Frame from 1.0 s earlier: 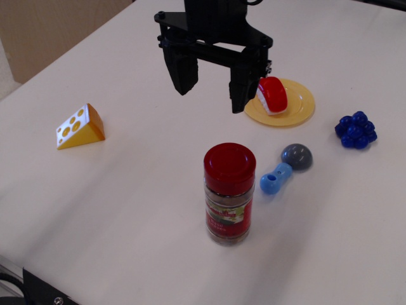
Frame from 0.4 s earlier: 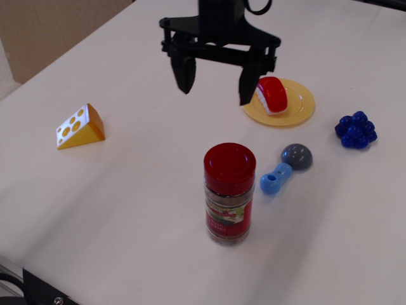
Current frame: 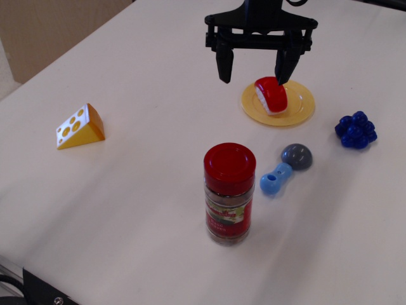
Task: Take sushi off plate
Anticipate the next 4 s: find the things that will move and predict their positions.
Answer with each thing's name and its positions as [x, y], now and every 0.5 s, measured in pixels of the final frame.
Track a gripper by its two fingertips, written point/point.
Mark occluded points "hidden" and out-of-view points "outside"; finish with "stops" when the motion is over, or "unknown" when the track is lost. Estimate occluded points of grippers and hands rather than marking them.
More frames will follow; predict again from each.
red and white toy sushi: [271, 96] [271, 96] [271, 96] [272, 96] [265, 82] [197, 70] [141, 98] [130, 107] [131, 119]
black robot gripper: [226, 83]/[280, 85] [249, 82]/[298, 81] [251, 91]/[296, 90] [254, 104]/[290, 103] [249, 94]/[280, 91] [181, 85]/[212, 78] [127, 114]/[157, 105] [117, 122]/[149, 112] [112, 126]/[156, 115]

